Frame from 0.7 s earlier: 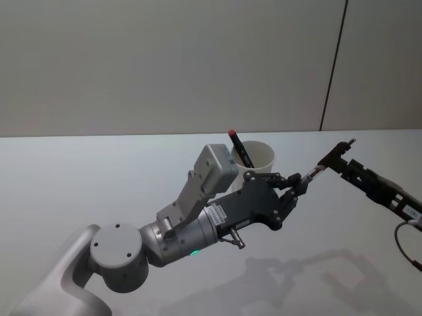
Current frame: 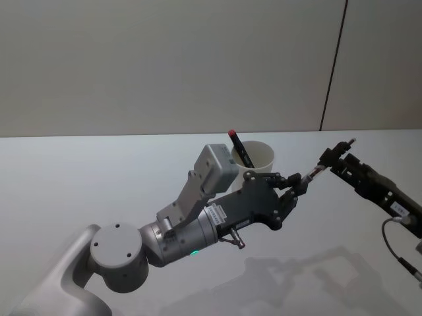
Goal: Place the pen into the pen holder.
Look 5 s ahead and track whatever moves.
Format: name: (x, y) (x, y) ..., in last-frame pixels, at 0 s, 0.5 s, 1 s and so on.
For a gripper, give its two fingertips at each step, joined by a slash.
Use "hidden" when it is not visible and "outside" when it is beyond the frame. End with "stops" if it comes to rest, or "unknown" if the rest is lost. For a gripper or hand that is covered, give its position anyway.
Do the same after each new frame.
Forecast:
black pen with clear barrel: (315, 171) (315, 171) (315, 171) (315, 170) (318, 165) (317, 163) (313, 146) (309, 129) (305, 112) (293, 117) (280, 122)
robot's left gripper: (298, 183)/(302, 189) (298, 183)/(302, 189) (298, 183)/(302, 189) (298, 183)/(302, 188) (296, 179)/(307, 193) (291, 170)/(315, 202) (288, 167)/(317, 205) stops
robot's right gripper: (325, 156)/(346, 158) (322, 156)/(343, 159) (328, 152)/(337, 155) (336, 146)/(339, 148) (337, 142)/(340, 144) (337, 137)/(340, 139) (342, 118)/(346, 119) (338, 98)/(342, 98) (316, 89)/(320, 88) (296, 91)/(299, 90) (282, 97)/(285, 95)

